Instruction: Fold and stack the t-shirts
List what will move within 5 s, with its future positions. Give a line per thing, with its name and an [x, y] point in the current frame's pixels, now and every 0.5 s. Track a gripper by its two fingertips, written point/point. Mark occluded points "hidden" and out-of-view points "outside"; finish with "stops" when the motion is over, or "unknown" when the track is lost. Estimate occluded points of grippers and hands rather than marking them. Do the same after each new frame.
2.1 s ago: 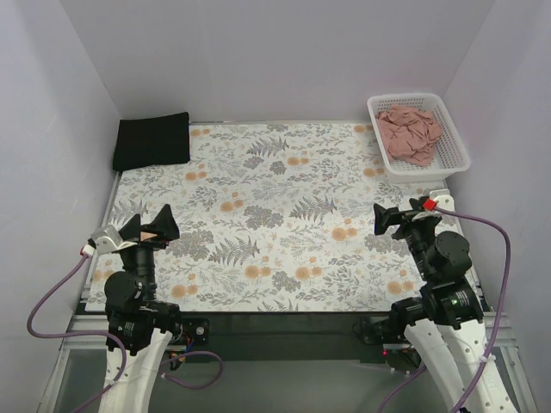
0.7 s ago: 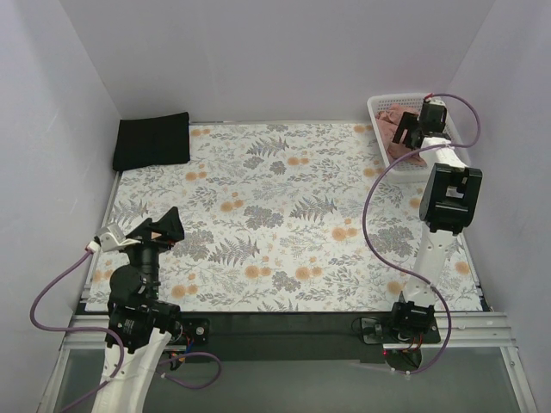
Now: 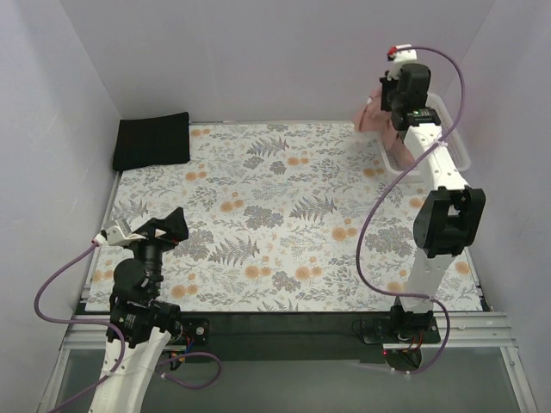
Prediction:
pink t-shirt: [389, 127] [277, 121] [257, 208] [257, 215] [257, 215] [257, 215] [257, 215] [257, 215] [257, 215] [256, 215] [251, 214]
robot's left gripper: [154, 217]/[180, 206] [154, 219]/[180, 208] [169, 217]/[195, 208] [218, 236]/[241, 230] [237, 232]/[260, 233] [241, 237]/[262, 242] [251, 240]/[264, 243] [253, 238]/[266, 243] [254, 239]/[267, 243] [254, 236]/[256, 237] [232, 186]/[234, 186]
robot's right gripper: [387, 94]/[387, 94] [310, 74]/[312, 72] [300, 190]/[317, 180] [297, 223]/[313, 212] [302, 233]/[318, 222] [303, 234]/[319, 223] stops

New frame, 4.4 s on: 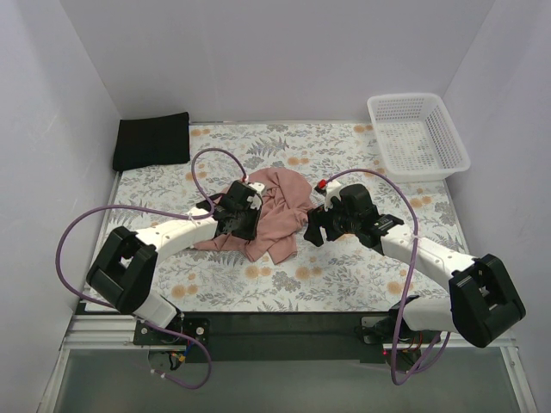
pink t-shirt: [257, 215] [252, 214] [248, 213] [246, 209] [264, 190] [278, 173] [255, 153] [236, 114] [235, 164] [244, 206] [253, 226]
robot's left gripper: [253, 235]/[256, 236] [241, 205]/[242, 206] [205, 161]/[208, 161] [186, 164]/[188, 164] [158, 159]/[160, 158] [130, 156]/[132, 155] [129, 105]/[130, 104] [57, 62]/[59, 60] outside/[2, 65] [154, 127]/[156, 126] [159, 148]/[161, 147]
robot's right gripper: [304, 236]/[320, 226] [305, 236]/[323, 226] [291, 222]/[308, 215] [273, 236]/[290, 228] [311, 226]/[311, 226] [364, 120]/[364, 120] [358, 88]/[358, 88] [390, 82]/[390, 82] [388, 120]/[388, 120] [349, 156]/[349, 156] [341, 153]/[356, 149]

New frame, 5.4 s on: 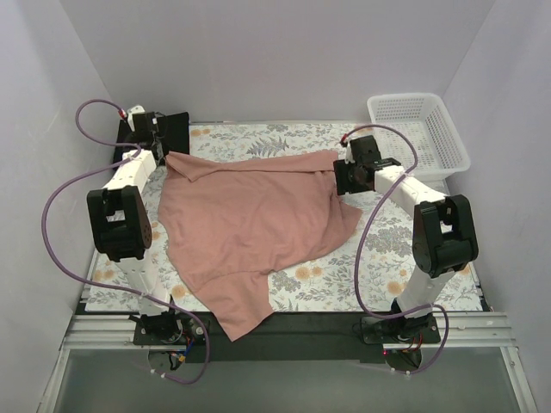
pink t-shirt: [250, 226] [249, 226] [256, 240] [256, 240] [257, 241] [257, 241] [257, 241] [257, 241] [257, 241] [260, 236] [266, 228]
robot's left gripper: [159, 151]/[160, 150] [155, 150]/[156, 149] [155, 153]/[156, 152] [159, 156]/[160, 155] [157, 156]/[159, 155] [157, 156]/[159, 156] [157, 156]/[159, 156] [157, 156]/[159, 156] [157, 156]/[159, 156] [161, 143]/[163, 142] [176, 138]/[177, 137]
robot's right gripper: [339, 191]/[355, 189] [355, 220]/[357, 220] [380, 255]/[381, 255] [341, 190]/[349, 192] [332, 192]/[339, 196] [336, 191]/[342, 196] [333, 192]/[339, 196] [331, 193]/[337, 197] [335, 193]/[335, 193] [354, 153]/[354, 153] [367, 131]/[367, 131]

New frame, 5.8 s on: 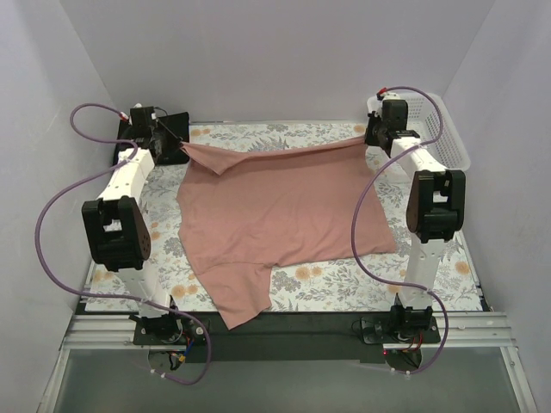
pink t-shirt: [275, 216] [275, 223] [275, 227] [275, 229] [275, 229] [275, 229] [275, 229] [275, 229] [275, 229] [275, 227] [274, 223]
robot's left gripper: [180, 145]/[181, 144] [175, 163]/[176, 161] [178, 179]/[179, 178] [182, 181]/[182, 179] [186, 203]/[187, 201] [179, 220]/[192, 201] [179, 203]/[193, 189] [184, 183]/[193, 175] [184, 183]/[191, 178] [183, 176]/[184, 175] [174, 176]/[190, 168]
robot's right gripper: [368, 137]/[368, 137] [369, 151]/[369, 151] [373, 157]/[373, 157] [377, 152]/[377, 152] [376, 178]/[376, 178] [362, 178]/[381, 181] [298, 195]/[312, 191] [305, 185]/[319, 182] [328, 179]/[342, 180] [338, 174]/[351, 177] [337, 174]/[351, 176]

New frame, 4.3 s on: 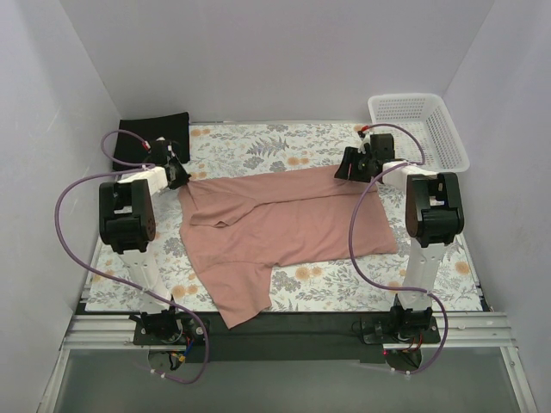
robot's left gripper: [185, 181]/[187, 180] [179, 175]/[186, 172] [169, 159]/[193, 146] [172, 209]/[196, 194] [173, 220]/[196, 206] [173, 220]/[196, 206] [173, 220]/[196, 206] [173, 220]/[196, 206] [176, 222]/[198, 209] [187, 222]/[205, 212] [192, 226]/[210, 217]
robot's right gripper: [336, 175]/[350, 177] [338, 174]/[351, 177] [320, 165]/[335, 163] [248, 206]/[253, 199] [227, 214]/[231, 208] [224, 216]/[229, 208] [227, 211]/[227, 211] [228, 206]/[228, 206] [239, 217]/[242, 211] [250, 218]/[258, 209] [249, 209]/[261, 207]

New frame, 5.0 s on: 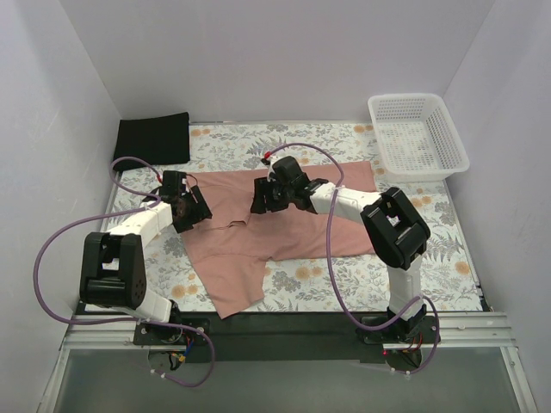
robot's left gripper: [192, 226]/[210, 217] [193, 226]/[210, 217] [193, 226]/[210, 217] [193, 226]/[209, 217] [198, 226]/[209, 220] [204, 226]/[208, 225] [205, 226]/[207, 225] [206, 235]/[208, 234] [188, 227]/[199, 217] [182, 193]/[189, 186] [185, 192]/[188, 188]
robot's right gripper: [251, 210]/[263, 208] [244, 217]/[254, 218] [240, 215]/[249, 217] [247, 219]/[249, 219] [250, 219]/[250, 219] [250, 219]/[250, 219] [252, 217]/[252, 217] [253, 220]/[253, 220] [259, 209]/[270, 209] [320, 168]/[330, 169] [329, 172]/[339, 173]

